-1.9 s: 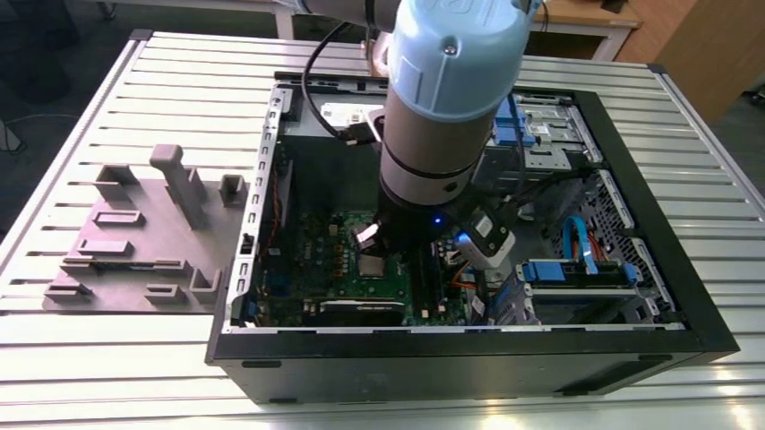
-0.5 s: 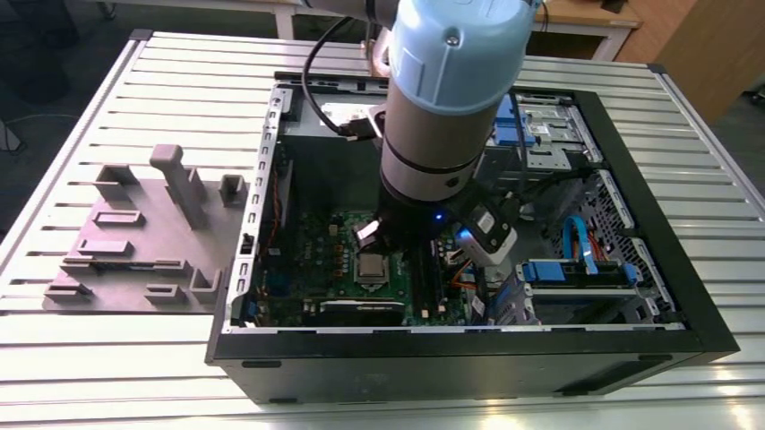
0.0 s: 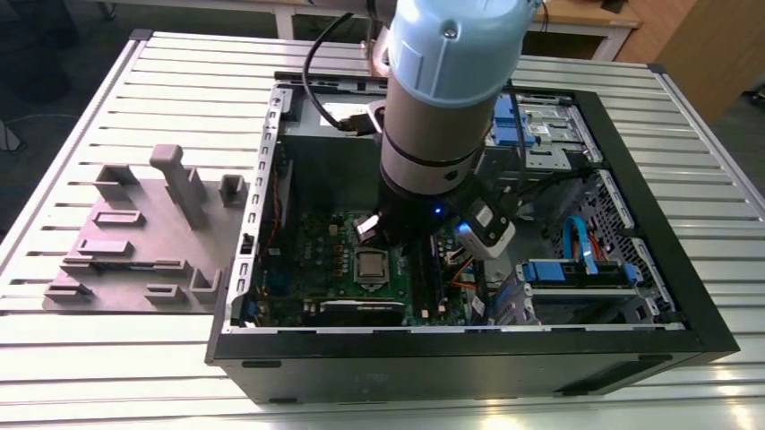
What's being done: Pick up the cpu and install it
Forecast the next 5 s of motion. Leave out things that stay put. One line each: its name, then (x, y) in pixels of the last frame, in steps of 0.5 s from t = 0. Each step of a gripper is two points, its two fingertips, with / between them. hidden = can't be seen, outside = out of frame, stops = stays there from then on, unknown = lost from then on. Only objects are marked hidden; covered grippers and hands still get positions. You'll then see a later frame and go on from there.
gripper: (408, 253)/(408, 253) (408, 252)/(408, 252) (408, 252)/(408, 252) (408, 251)/(408, 252) (407, 248)/(407, 248) (407, 241)/(407, 241) stops

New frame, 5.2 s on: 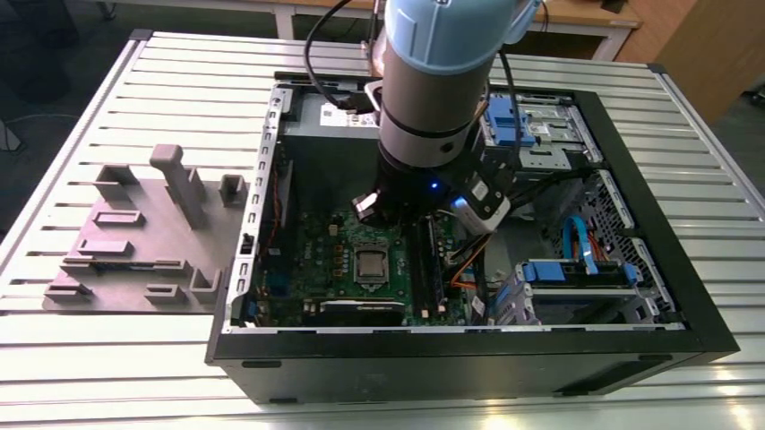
gripper: (406, 234)/(406, 234) (407, 231)/(407, 231) (408, 226)/(408, 226) (409, 220)/(409, 220) (410, 217)/(409, 217) (408, 217)/(408, 217) (401, 218)/(401, 218) (398, 223)/(398, 223) (397, 226)/(397, 226) stops

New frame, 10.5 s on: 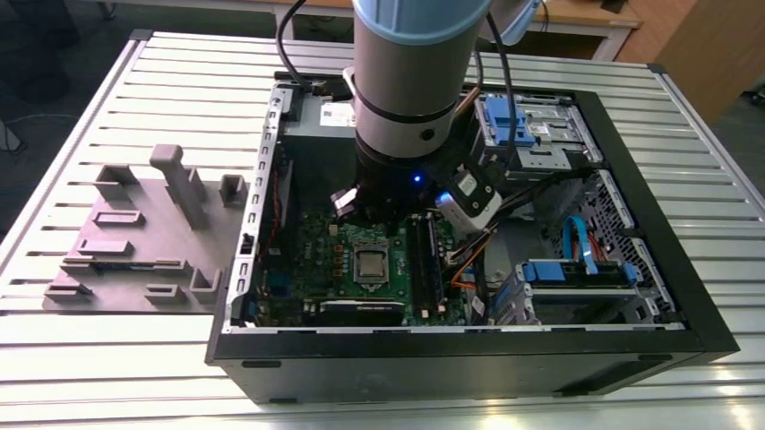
gripper: (393, 235)/(392, 235) (392, 232)/(392, 232) (393, 228)/(393, 228) (394, 227)/(394, 227) (395, 223)/(394, 223) (395, 218)/(395, 218) (397, 216)/(397, 216) stops

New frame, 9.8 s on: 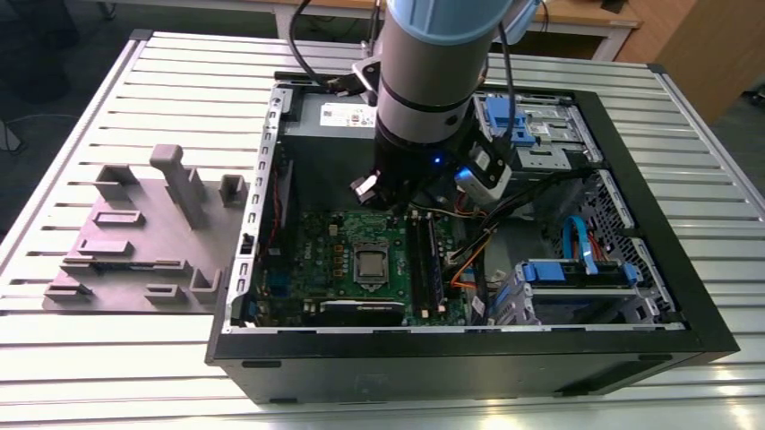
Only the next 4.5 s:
gripper: (402, 213)/(402, 213) (401, 217)/(401, 217) (400, 220)/(400, 220) (401, 225)/(401, 225) (401, 229)/(401, 229) (401, 233)/(401, 233) (401, 238)/(401, 238) (401, 243)/(401, 243) stops

